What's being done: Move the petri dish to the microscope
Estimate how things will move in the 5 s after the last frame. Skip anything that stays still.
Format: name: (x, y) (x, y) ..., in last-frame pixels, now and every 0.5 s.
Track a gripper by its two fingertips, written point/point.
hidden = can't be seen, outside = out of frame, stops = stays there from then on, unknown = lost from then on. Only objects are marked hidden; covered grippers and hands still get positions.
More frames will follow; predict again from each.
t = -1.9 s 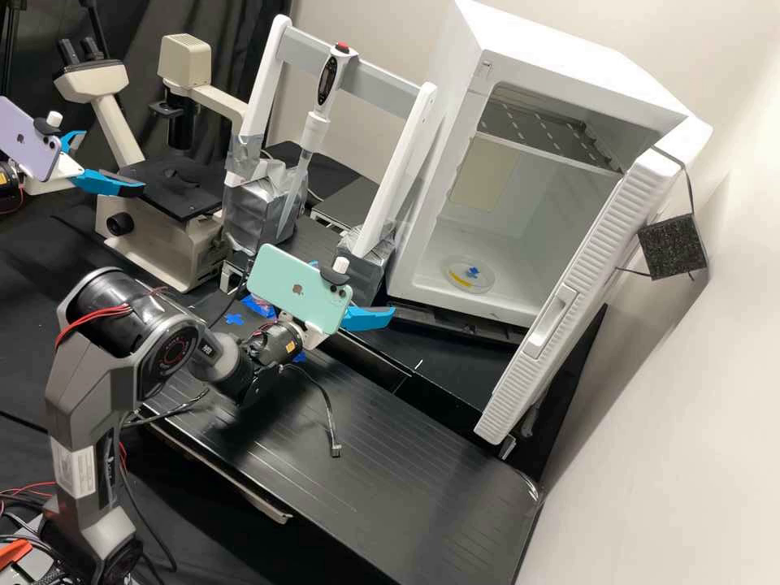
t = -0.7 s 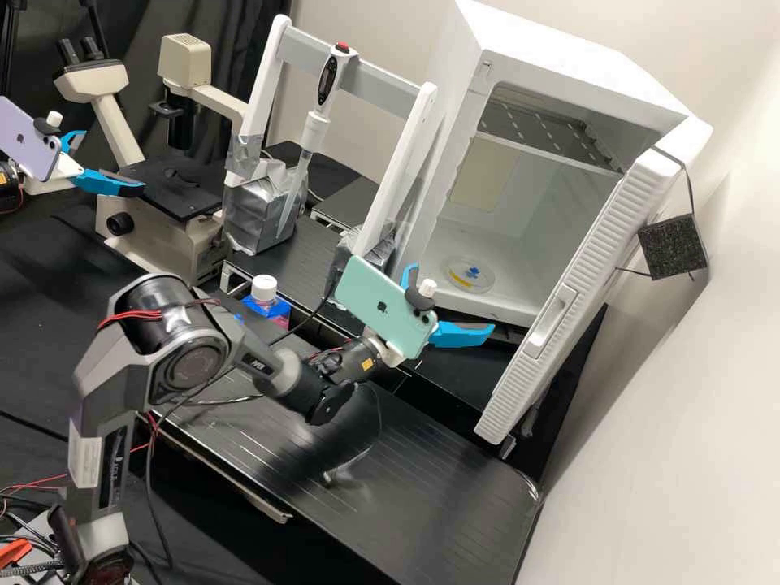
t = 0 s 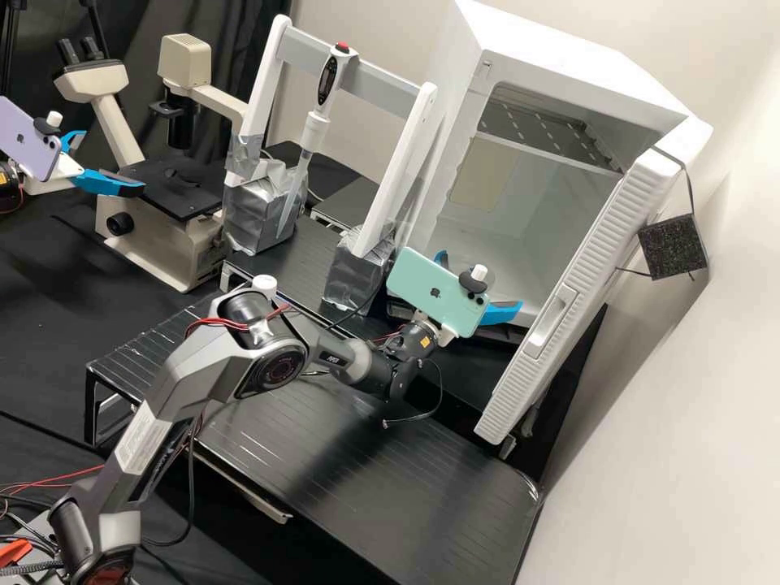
petri dish with blue cross and yellow marking: (468, 274) hidden hidden hidden hidden hidden hidden hidden (470, 308) (444, 320) (389, 305)
robot's right gripper: (525, 308)/(450, 256) (522, 288)/(442, 250) (524, 288)/(444, 255) (507, 279)/(465, 262) (507, 280)/(466, 263) (508, 281)/(466, 263) (514, 279)/(472, 262) (514, 293)/(471, 272) (513, 321)/(472, 292) (495, 318)/(451, 291) (432, 333)/(386, 307)

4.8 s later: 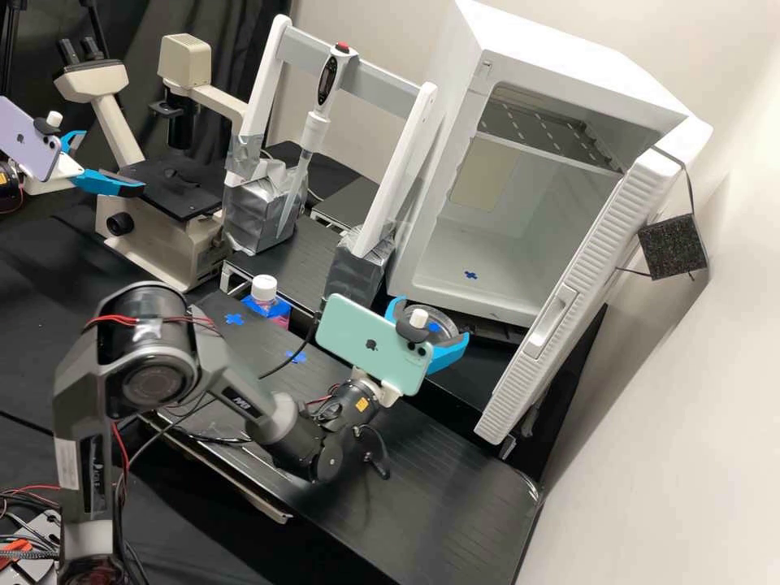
petri dish with blue cross and yellow marking: (429, 327) (329, 273) (229, 219) (184, 191) (175, 181) (169, 174) hidden hidden hidden hidden hidden
robot's right gripper: (464, 334)/(418, 307) (381, 300)/(330, 279) (272, 217)/(212, 207) (215, 165)/(154, 163) (213, 162)/(155, 161) (205, 158)/(151, 155) (195, 157)/(143, 155) (200, 169)/(151, 166) (200, 172)/(152, 166) stops

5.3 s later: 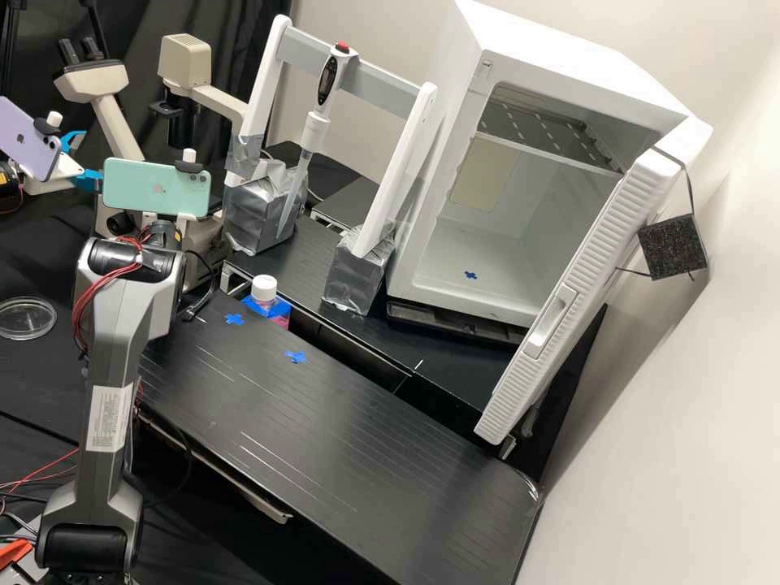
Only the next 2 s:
robot's right gripper: (202, 179)/(155, 169) (227, 187)/(136, 169) (232, 188)/(143, 171) (230, 204)/(137, 189) (211, 200)/(99, 185)

